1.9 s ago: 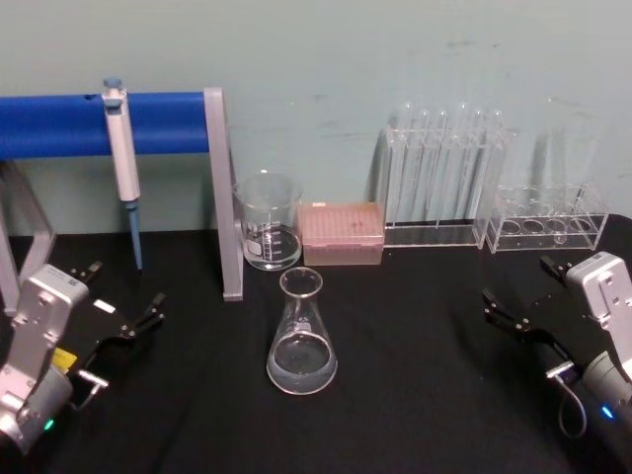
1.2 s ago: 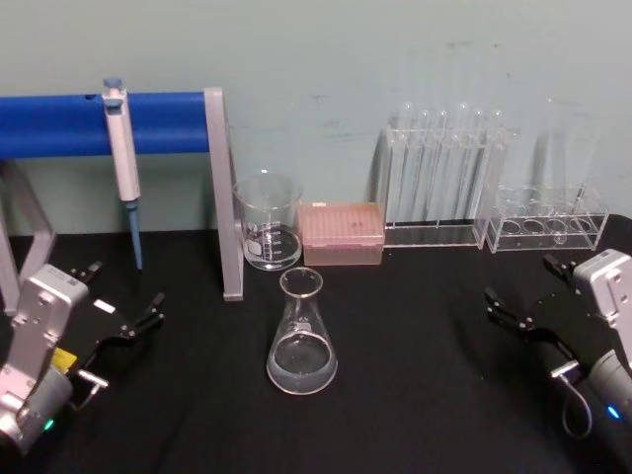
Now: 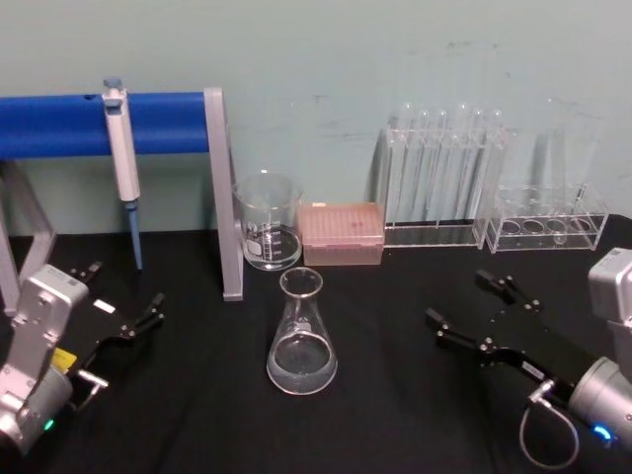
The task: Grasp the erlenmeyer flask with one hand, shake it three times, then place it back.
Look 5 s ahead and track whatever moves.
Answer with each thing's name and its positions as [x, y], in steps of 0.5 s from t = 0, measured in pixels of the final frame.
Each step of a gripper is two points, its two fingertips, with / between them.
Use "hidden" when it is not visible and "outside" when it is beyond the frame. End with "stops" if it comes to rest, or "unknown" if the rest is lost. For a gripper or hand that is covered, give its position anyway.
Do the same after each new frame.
robot's right gripper: [430, 314]/[478, 276] [390, 324]/[431, 280] [357, 329]/[391, 283] [328, 323]/[360, 276] [308, 323]/[339, 276] [293, 323]/[324, 276] [280, 322]/[311, 275] [273, 318]/[306, 272] [271, 316]/[305, 270] [272, 316]/[304, 272] [278, 306]/[296, 280]

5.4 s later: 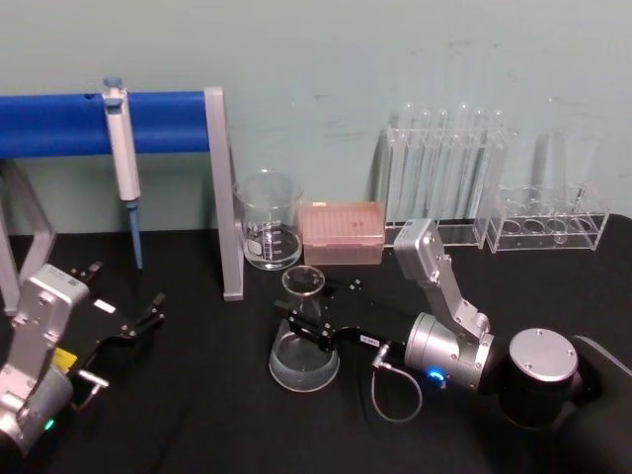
glass erlenmeyer flask: [304, 334] [304, 334] [305, 323] [317, 312] [329, 302] [337, 296] [323, 308] [308, 320] [330, 305] [396, 282] [440, 277]
robot's right gripper: [280, 303]/[295, 283] [280, 303]/[295, 283] [283, 290]/[299, 270] [294, 267]/[312, 247] [313, 258]/[333, 239] [318, 258]/[338, 240] [304, 265]/[324, 246] [279, 288]/[299, 265] [303, 267]/[326, 247] [383, 236]/[409, 223] [444, 230]/[472, 221]

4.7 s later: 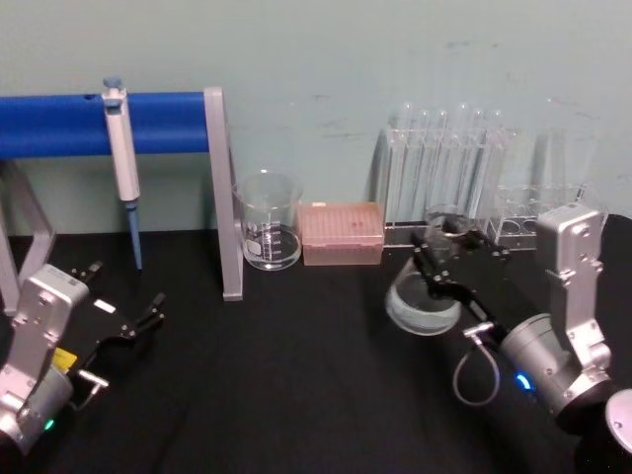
glass erlenmeyer flask: [430, 276] [446, 277] [385, 294] [325, 322] [307, 337] [349, 310] [408, 286] [435, 279] [417, 282] [400, 286] [370, 295]
robot's right gripper: [420, 231]/[447, 221] [436, 232]/[464, 222] [366, 252]/[392, 237] [302, 284]/[324, 263] [279, 302]/[300, 278] [324, 271]/[347, 252] [396, 241]/[421, 226] [442, 232]/[469, 220] [442, 230]/[469, 219] [391, 241]/[416, 227] [335, 260]/[358, 242]

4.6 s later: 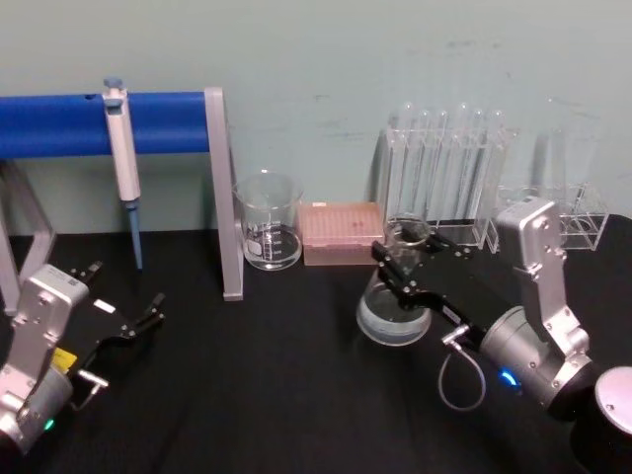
glass erlenmeyer flask: [397, 286] [364, 298] [331, 309] [330, 310] [328, 316] [325, 324] [323, 333] [320, 339] stops
robot's right gripper: [380, 244]/[404, 229] [326, 264]/[349, 245] [308, 272]/[329, 251] [306, 275]/[326, 253] [305, 282]/[323, 261] [302, 291]/[318, 270] [299, 300]/[314, 279] [296, 308]/[311, 287] stops

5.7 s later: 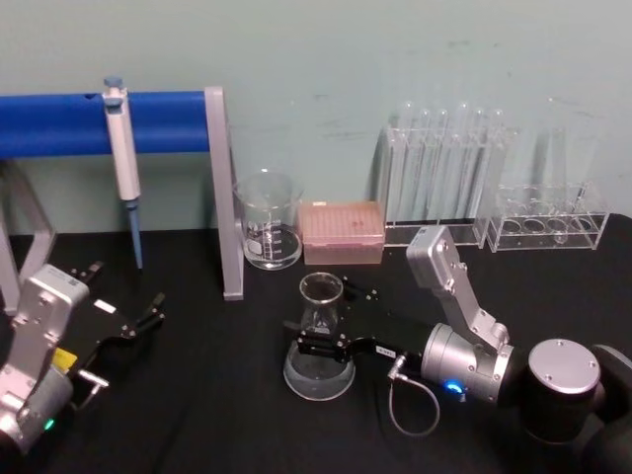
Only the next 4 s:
robot's right gripper: [288, 325]/[319, 284] [287, 326]/[321, 281] [288, 324]/[323, 279] [296, 333]/[331, 287] [324, 332]/[361, 289] [362, 316]/[403, 277] [394, 273]/[443, 244] [420, 268]/[472, 248] [425, 276]/[478, 258]

